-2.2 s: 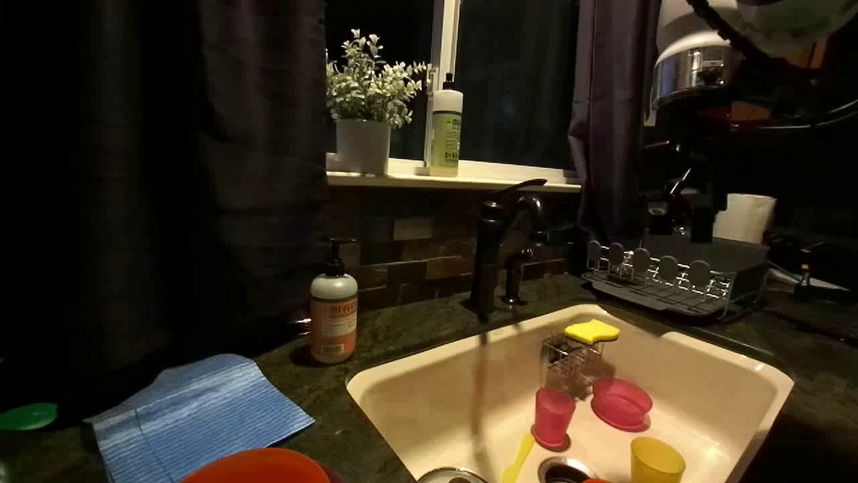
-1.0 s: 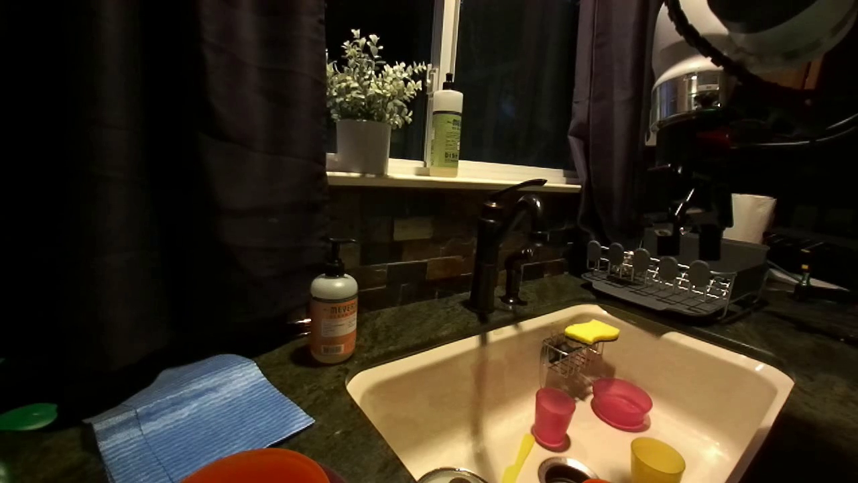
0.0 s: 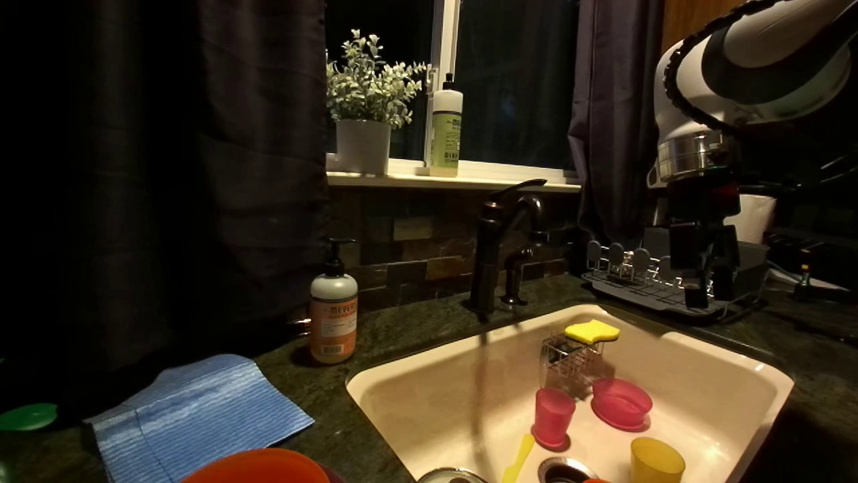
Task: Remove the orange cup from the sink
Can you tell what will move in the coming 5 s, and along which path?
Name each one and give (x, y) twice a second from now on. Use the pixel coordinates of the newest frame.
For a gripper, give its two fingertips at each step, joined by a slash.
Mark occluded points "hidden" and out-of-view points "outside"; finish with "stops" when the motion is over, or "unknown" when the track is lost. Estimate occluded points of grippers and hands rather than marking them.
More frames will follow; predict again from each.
gripper: (724, 300)/(699, 308) (724, 300)/(699, 308) (724, 300)/(699, 308) (723, 300)/(699, 308) (724, 288)/(699, 299) (736, 313)/(704, 319) (727, 347)/(687, 348) (732, 360)/(692, 363) (698, 378)/(659, 379) (660, 413)/(619, 410) (638, 440)/(596, 436)

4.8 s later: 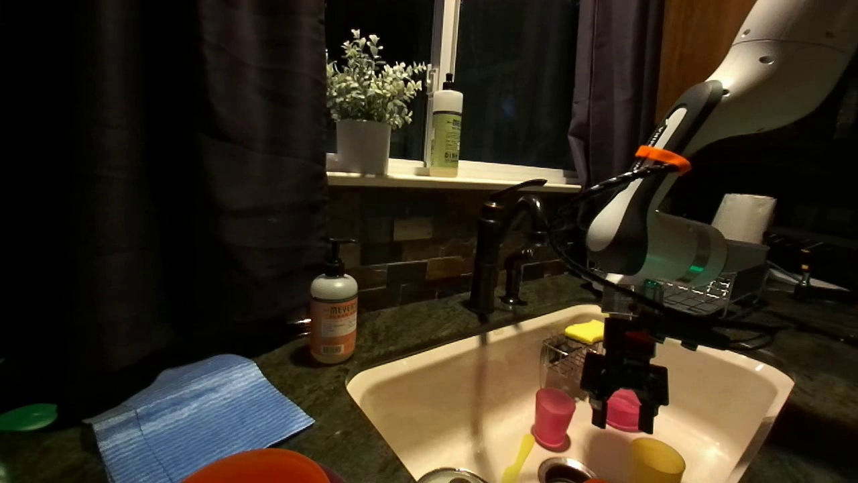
gripper: (644, 431)/(602, 427) (627, 447)/(585, 442) (619, 468)/(575, 463) outside/(574, 481) outside outside outside outside outside stops

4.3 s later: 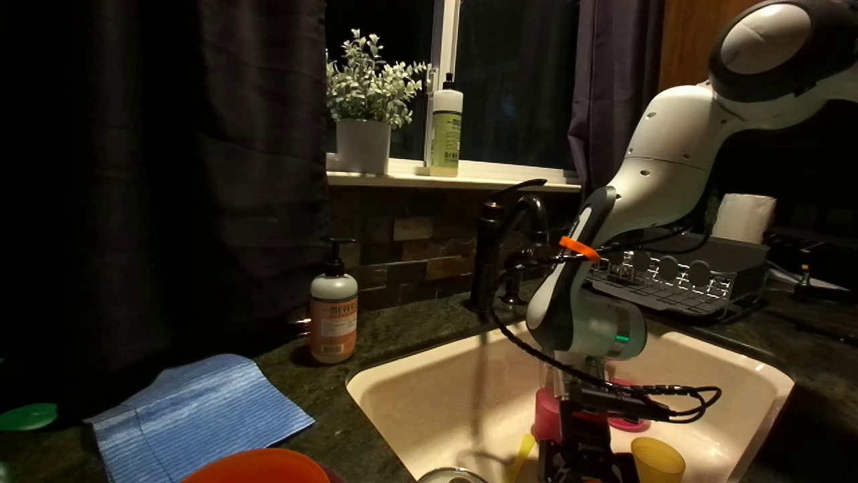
orange plastic cup: hidden hidden hidden hidden hidden hidden hidden hidden (619, 423) (634, 415) (626, 399)
gripper: outside outside outside outside outside outside outside (620, 475)/(581, 462) (625, 439)/(587, 425) (636, 427)/(598, 414) (633, 411)/(596, 399)

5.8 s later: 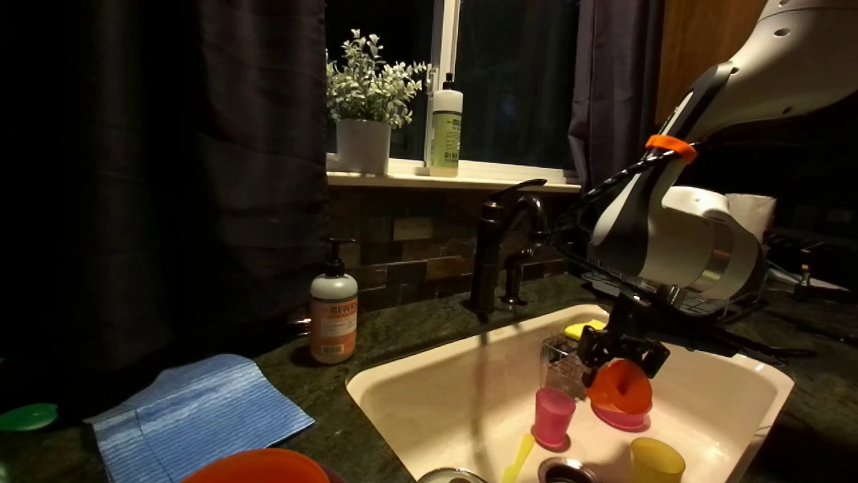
orange plastic cup: (621, 388) (631, 418) (649, 443) (656, 431) (659, 397) (662, 367) (646, 327) (634, 302) (634, 281) (639, 259) (657, 233)
gripper: (620, 391)/(587, 385) (628, 421)/(595, 417) (645, 453)/(613, 452) (650, 437)/(619, 439) (659, 402)/(627, 405) (664, 370)/(632, 373) (647, 329)/(617, 330) (634, 297)/(605, 295) (630, 281)/(601, 279) (645, 251)/(616, 250) (667, 223)/(637, 222)

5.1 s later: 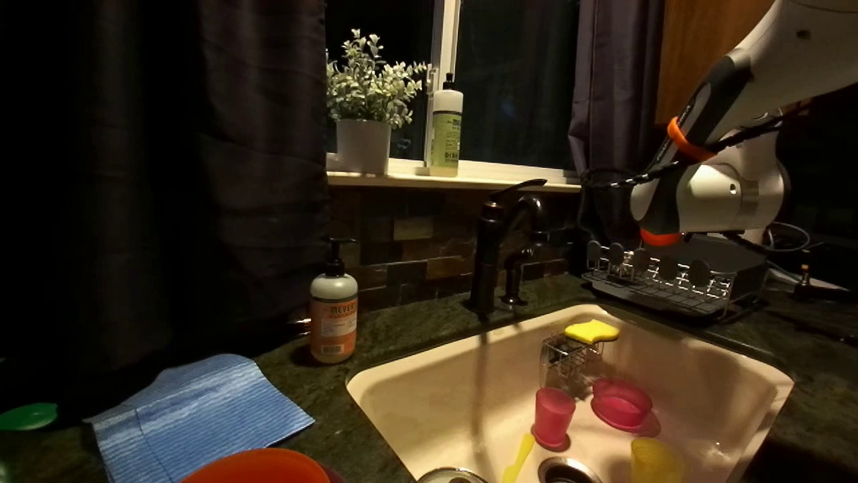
gripper: (670, 219)/(639, 218) (685, 204)/(653, 205) (708, 200)/(674, 203) (715, 207)/(681, 212) (730, 208)/(695, 214) (732, 221)/(696, 225) (733, 220)/(698, 225) (737, 221)/(702, 225) (731, 231)/(696, 234) (726, 237)/(692, 238) (715, 238)/(682, 239)

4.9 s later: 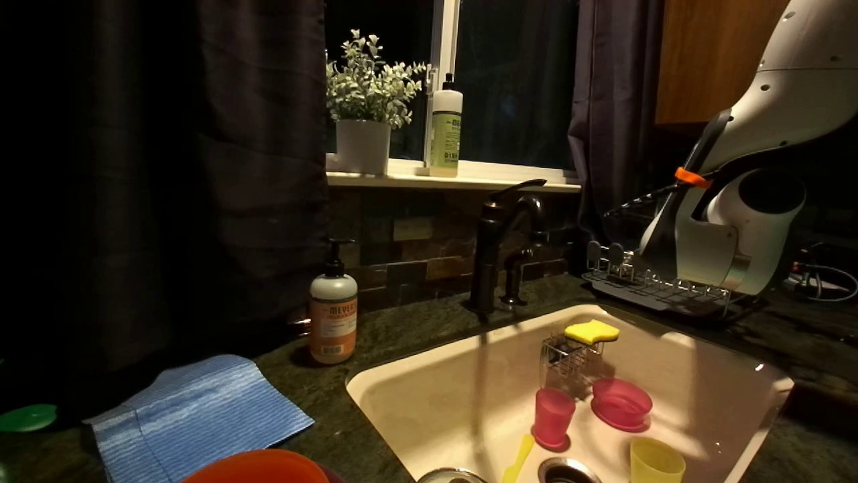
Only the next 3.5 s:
gripper: (720, 238)/(687, 239) (706, 239)/(673, 239) (703, 237)/(658, 238) (706, 241)/(660, 242) (717, 239)/(671, 244) (721, 234)/(676, 241) (718, 235)/(674, 241) (719, 215)/(673, 220)

